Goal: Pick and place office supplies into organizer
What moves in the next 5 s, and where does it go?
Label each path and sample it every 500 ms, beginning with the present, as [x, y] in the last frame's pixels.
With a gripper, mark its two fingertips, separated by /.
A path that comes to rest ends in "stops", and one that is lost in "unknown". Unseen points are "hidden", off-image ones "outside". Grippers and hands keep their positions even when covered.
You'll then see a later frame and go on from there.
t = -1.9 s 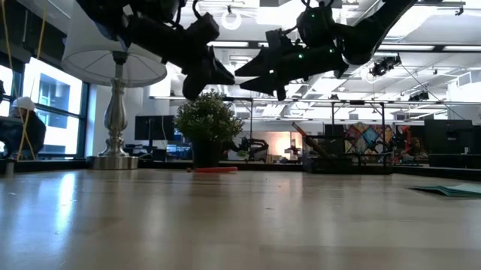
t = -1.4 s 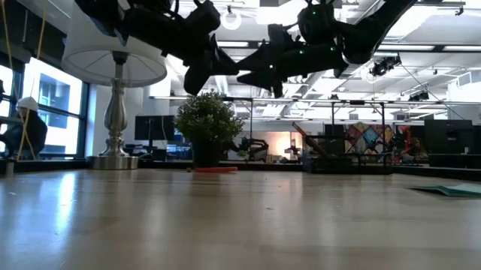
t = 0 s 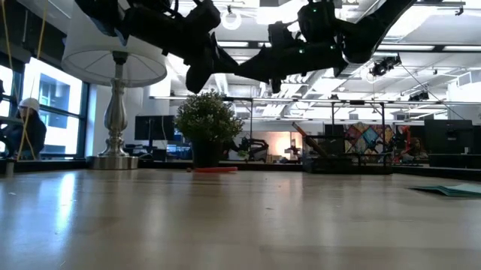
robot's left gripper: [239, 65]/[239, 68] [238, 61]/[240, 73] [237, 62]/[240, 73] [237, 61]/[240, 71] [237, 61]/[240, 70] [242, 57]/[248, 56] [241, 51]/[247, 48] [236, 45]/[242, 42] [236, 46]/[242, 42] [235, 44]/[241, 40] [211, 32]/[217, 28]
robot's right gripper: [235, 73]/[235, 73] [255, 110]/[255, 110] [298, 141]/[298, 141] [324, 147]/[325, 147] [322, 149]/[328, 148] [316, 117]/[323, 119] [306, 97]/[310, 99] [303, 97]/[307, 98] [302, 95]/[306, 97] [263, 115]/[268, 118] [239, 154]/[245, 155]

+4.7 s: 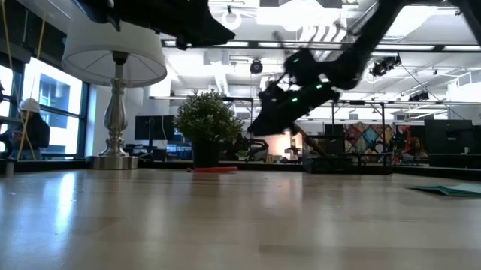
robot's left gripper: [228, 41]/[234, 37] [201, 31]/[206, 28] [179, 24]/[183, 20] [172, 39]/[176, 37] [152, 74]/[153, 73] [149, 100]/[150, 101] [158, 108]/[158, 111] [165, 106]/[164, 108] [164, 135]/[165, 136] [169, 155]/[170, 157] [168, 164]/[171, 166]
robot's right gripper: [248, 131]/[253, 135] [223, 150]/[229, 151] [229, 153]/[235, 153] [242, 148]/[247, 147] [260, 120]/[264, 118] [273, 73]/[276, 73] [272, 47]/[274, 50] [301, 48]/[300, 55] [332, 60]/[329, 67] [333, 64]/[329, 69] [334, 67]/[330, 72]

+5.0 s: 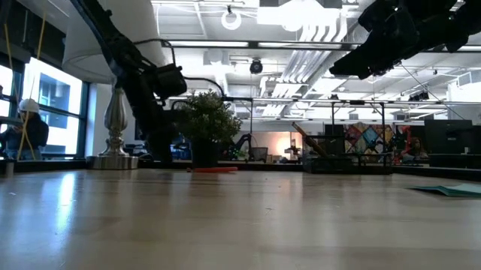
red-handled scissors: [210, 170] [210, 170] [210, 170] [212, 170] [213, 170] [213, 170] [213, 170] [218, 170] [248, 173] stops
robot's left gripper: [168, 164]/[171, 166] [173, 163]/[176, 166] [181, 167]/[186, 169] [193, 167]/[197, 168] [185, 155]/[189, 159] [181, 168]/[185, 169] [178, 176]/[181, 177] [181, 177]/[182, 178] [202, 137]/[202, 137] [213, 123]/[214, 122] [225, 129]/[229, 127]
robot's right gripper: [334, 67]/[330, 72] [336, 71]/[331, 76] [338, 73]/[333, 78] [338, 73]/[334, 79] [338, 73]/[334, 79] [338, 73]/[334, 79] [338, 74]/[334, 79] [338, 74]/[334, 79] [337, 74]/[333, 80] [332, 77]/[329, 82] [321, 81]/[318, 87]

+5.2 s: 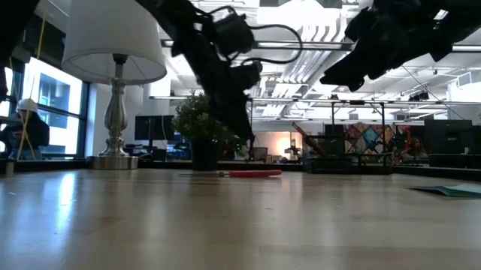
red-handled scissors: [245, 173] [245, 173] [247, 174] [247, 174] [249, 175] [250, 175] [245, 174] [241, 173] [243, 174] [247, 175] [252, 158]
robot's left gripper: [244, 137]/[249, 136] [260, 161]/[264, 162] [262, 171]/[265, 172] [265, 169]/[268, 171] [265, 171]/[268, 173] [264, 178]/[266, 180] [263, 171]/[266, 173] [260, 164]/[267, 169] [259, 175]/[267, 179] [271, 179]/[275, 182] [275, 175]/[275, 175]
robot's right gripper: [324, 76]/[321, 83] [347, 79]/[341, 86] [346, 81]/[341, 88] [347, 82]/[341, 89] [348, 84]/[342, 90] [348, 84]/[342, 90] stops

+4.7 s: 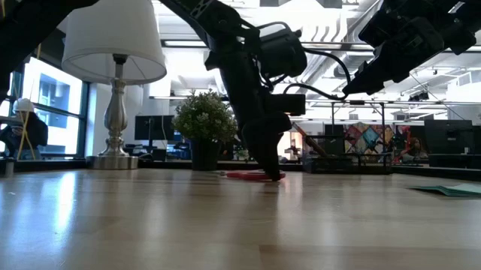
red-handled scissors: [249, 175] [254, 147] [298, 51] [309, 27] [312, 22] [315, 16] [314, 15] [313, 13] [315, 34] [317, 54] [325, 83]
robot's left gripper: [273, 180]/[274, 181] [287, 146]/[287, 146] [319, 20]/[319, 20] outside outside outside outside outside [299, 13]/outside [257, 56]/[268, 52] [269, 66]/[274, 60]
robot's right gripper: [351, 87]/[344, 93] [347, 90]/[342, 95] [343, 75]/[338, 80] [347, 30]/[336, 35] [338, 20]/[325, 28] [320, 13]/[307, 22] [313, 23]/[305, 27] [306, 32]/[306, 32] [304, 46]/[304, 46] [306, 67]/[306, 67] [323, 93]/[323, 93]

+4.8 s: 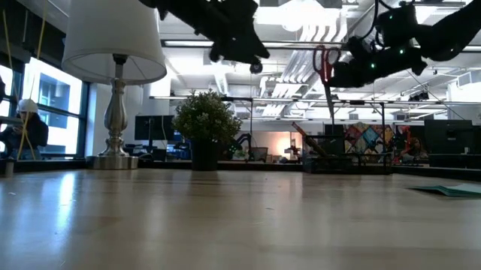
red-handled scissors: [327, 73] [322, 99] [318, 115] [315, 129] [314, 135] stops
robot's left gripper: [258, 62]/[267, 57] [261, 72]/[268, 69] [261, 74]/[266, 71] [260, 75]/[266, 72] [260, 75]/[266, 73] [259, 76]/[265, 74] [260, 76]/[265, 73] [258, 78]/[264, 75] stops
robot's right gripper: [323, 86]/[323, 86] [319, 112]/[320, 113] [318, 130]/[319, 130] [320, 136]/[322, 136] [319, 132]/[322, 132] [304, 129]/[309, 128] [298, 139]/[310, 134] [292, 140]/[304, 132] [295, 134]/[304, 127] [303, 122]/[308, 117] [291, 129]/[299, 123]

